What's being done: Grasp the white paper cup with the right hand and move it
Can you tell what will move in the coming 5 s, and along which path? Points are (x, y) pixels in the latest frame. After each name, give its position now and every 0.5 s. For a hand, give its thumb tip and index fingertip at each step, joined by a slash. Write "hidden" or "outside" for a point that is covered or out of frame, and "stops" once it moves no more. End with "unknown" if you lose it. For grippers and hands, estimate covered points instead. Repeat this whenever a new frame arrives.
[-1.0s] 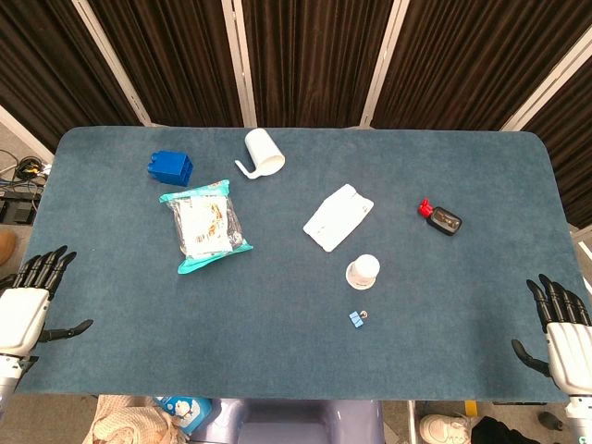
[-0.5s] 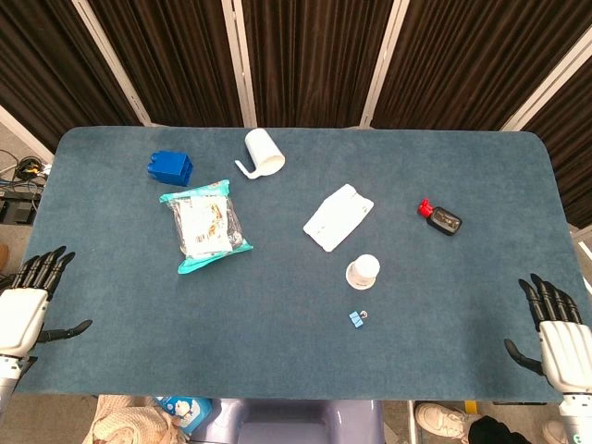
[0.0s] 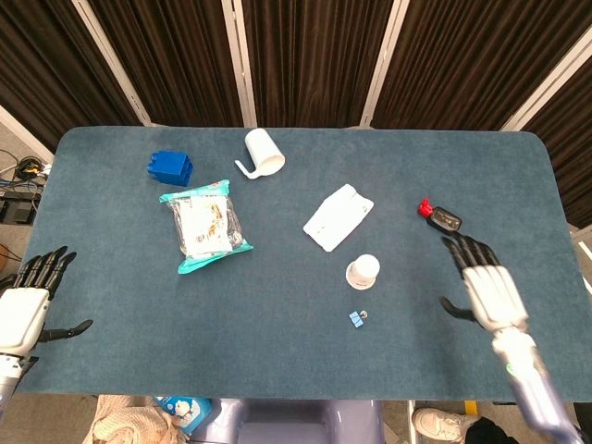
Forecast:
white paper cup: (363, 272) (362, 272) (362, 273) (362, 276) (350, 291) (342, 314) (344, 319) (349, 315) (353, 309) (367, 313) (368, 316)
right robot hand: (441, 299)/(442, 238) (389, 286)/(385, 231) (364, 287)/(361, 243) (360, 284)/(358, 257) (349, 300)/(346, 276) (342, 323)/(338, 300) (343, 328)/(339, 306) (347, 324)/(343, 302) (350, 319)/(346, 297) (364, 322)/(359, 295) (371, 327)/(357, 277)

